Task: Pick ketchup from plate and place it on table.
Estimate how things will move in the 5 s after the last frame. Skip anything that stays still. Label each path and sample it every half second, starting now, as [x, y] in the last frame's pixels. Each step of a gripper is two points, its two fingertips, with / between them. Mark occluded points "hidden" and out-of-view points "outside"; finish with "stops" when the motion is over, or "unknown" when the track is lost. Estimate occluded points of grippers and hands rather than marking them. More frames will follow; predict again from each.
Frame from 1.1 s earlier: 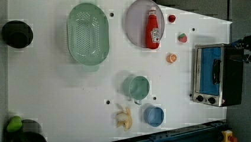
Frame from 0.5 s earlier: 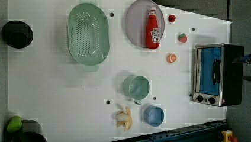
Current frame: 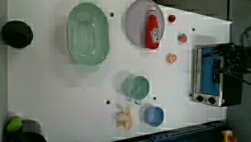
red ketchup bottle: [153, 30] [153, 30] [153, 30] [153, 30] [153, 30] [152, 28] [151, 26] [160, 25] [184, 23] [219, 33] [203, 60]
black two-finger gripper: [202, 56]/[214, 71] [179, 52]/[193, 62] [168, 43]/[181, 49] [158, 31]/[172, 35] [148, 32]/[162, 34] [142, 32]/[155, 33] [144, 28]/[155, 29] [152, 27]/[164, 28] [175, 24]/[189, 27] [209, 33]/[224, 36] [193, 61]/[208, 64]

